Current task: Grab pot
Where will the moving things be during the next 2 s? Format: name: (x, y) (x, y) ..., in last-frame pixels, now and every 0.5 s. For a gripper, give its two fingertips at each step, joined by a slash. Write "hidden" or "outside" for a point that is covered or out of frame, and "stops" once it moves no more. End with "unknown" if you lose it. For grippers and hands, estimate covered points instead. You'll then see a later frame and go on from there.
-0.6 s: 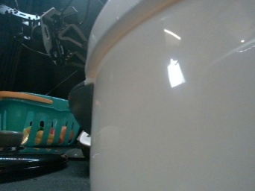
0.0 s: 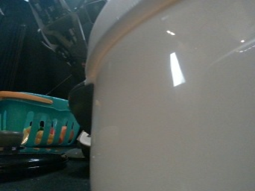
robot's left gripper: (107, 82)/(91, 54) (141, 84)/(128, 45) (175, 86)/(175, 23) (174, 118)/(176, 70) (177, 127)/(180, 99)
robot's right gripper: outside/(239, 65) (224, 35)/(218, 49) (223, 52)/(217, 63) (222, 54)/(217, 64) (222, 55)/(216, 65)

